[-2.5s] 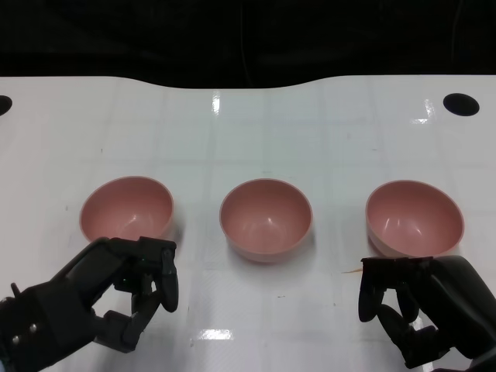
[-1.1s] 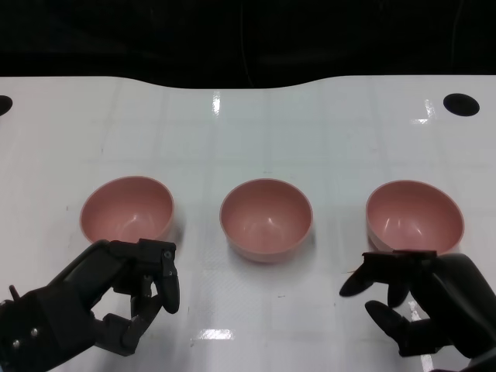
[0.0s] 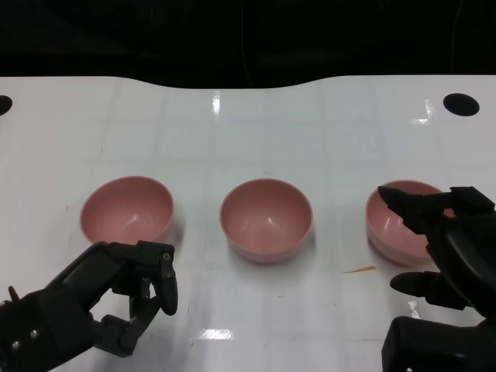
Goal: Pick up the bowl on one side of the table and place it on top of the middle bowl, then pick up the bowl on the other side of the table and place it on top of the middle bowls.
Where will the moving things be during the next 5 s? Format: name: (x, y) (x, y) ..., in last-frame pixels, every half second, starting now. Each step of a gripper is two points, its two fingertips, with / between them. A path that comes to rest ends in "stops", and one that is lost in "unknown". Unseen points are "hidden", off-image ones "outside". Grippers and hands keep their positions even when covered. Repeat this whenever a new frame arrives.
pink bowl: (415, 222) (415, 222) (415, 222) (417, 221) (411, 215) (397, 195) (370, 169) (316, 170) (286, 175) (273, 191) (267, 205)
left gripper: (158, 298)/(171, 315) (158, 298)/(171, 314) (161, 295)/(174, 312) (162, 295)/(175, 312) (163, 295)/(176, 312) (163, 295)/(175, 313) (163, 295)/(175, 313) (163, 295)/(175, 314) (164, 296)/(177, 314) (166, 297)/(179, 316) (168, 297)/(181, 316)
right gripper: (390, 283)/(378, 188) (396, 284)/(381, 195) (398, 288)/(381, 209) (397, 276)/(381, 223) (394, 261)/(384, 226) (384, 240)/(374, 203) (360, 223)/(350, 182) (316, 227)/(300, 191) (289, 231)/(269, 197) (276, 244)/(253, 207) (274, 254)/(250, 216)

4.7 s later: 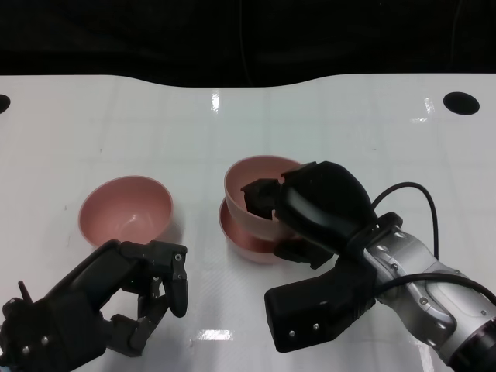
pink bowl: (270, 199) (264, 207) (258, 210) (252, 215) (251, 222) stops
pink bowl: (266, 221) (265, 223) (262, 224) (257, 224) (253, 226) stops
right gripper: (274, 250)/(250, 212) (274, 255)/(249, 217) (270, 255)/(244, 216) (269, 258)/(239, 214) (274, 268)/(239, 213) (278, 277)/(241, 213) (283, 285)/(246, 218) (288, 293)/(251, 223) (282, 281)/(247, 209) (283, 275)/(253, 210) (301, 275)/(277, 237)

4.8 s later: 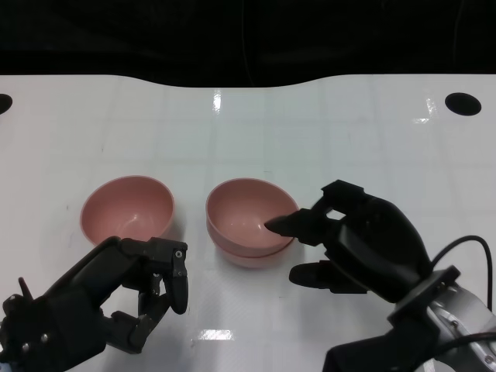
pink bowl: (127, 218) (127, 218) (127, 218) (127, 218) (127, 218) (127, 218) (127, 218) (127, 218) (127, 216) (128, 212) (128, 205)
left gripper: (167, 295)/(180, 313) (168, 293)/(181, 310) (169, 291)/(180, 300) (170, 291)/(184, 273) (147, 273)/(166, 223) (127, 263)/(153, 191) (116, 267)/(147, 194) (110, 270)/(146, 211) (110, 267)/(146, 220) (119, 264)/(150, 223) (127, 258)/(153, 220)
right gripper: (289, 276)/(264, 225) (318, 273)/(297, 257) (365, 299)/(342, 308) (385, 300)/(369, 319) (387, 298)/(372, 316) (388, 298)/(374, 314) (388, 298)/(374, 314) (388, 300)/(373, 316) (387, 302)/(372, 318) stops

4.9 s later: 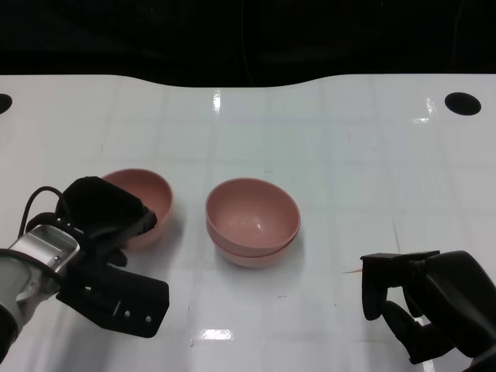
pink bowl: (253, 226) (253, 226) (253, 226) (253, 226) (253, 226) (253, 226) (253, 226) (253, 226) (257, 222) (258, 217) (259, 221)
pink bowl: (129, 209) (127, 189) (128, 168) (147, 153) (176, 142) (206, 130) (221, 159) (236, 188) (247, 192) (257, 200) (262, 209)
left gripper: (126, 262)/(153, 226) (128, 240)/(153, 197) (125, 221)/(150, 182) (139, 208)/(166, 170) (166, 197)/(197, 156) (192, 186)/(228, 141) (202, 211)/(240, 173) (213, 237)/(253, 204) (223, 240)/(262, 209) (232, 244)/(271, 211) (234, 243)/(279, 213)

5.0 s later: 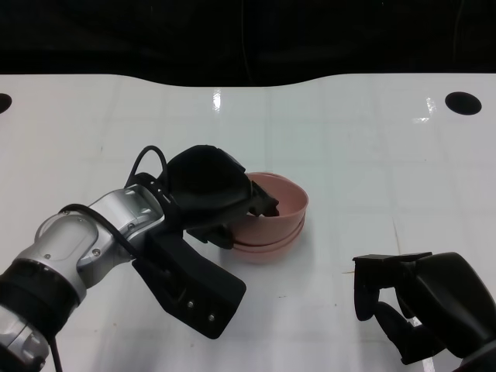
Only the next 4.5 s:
left gripper: (234, 243)/(279, 213) (228, 261)/(285, 202) (219, 255)/(273, 193) (210, 243)/(257, 184) (200, 231)/(240, 175) (175, 228)/(214, 215) (158, 250)/(186, 257) (158, 270)/(173, 276) (161, 281)/(172, 286) (163, 288)/(173, 292)
right gripper: (377, 303)/(362, 320) (376, 302)/(361, 319) (376, 302)/(360, 318) (375, 302)/(360, 318) (375, 302)/(360, 317) (377, 299)/(361, 314) (376, 295)/(361, 309) (376, 295)/(362, 309) (375, 300)/(361, 313) (373, 303)/(359, 315)

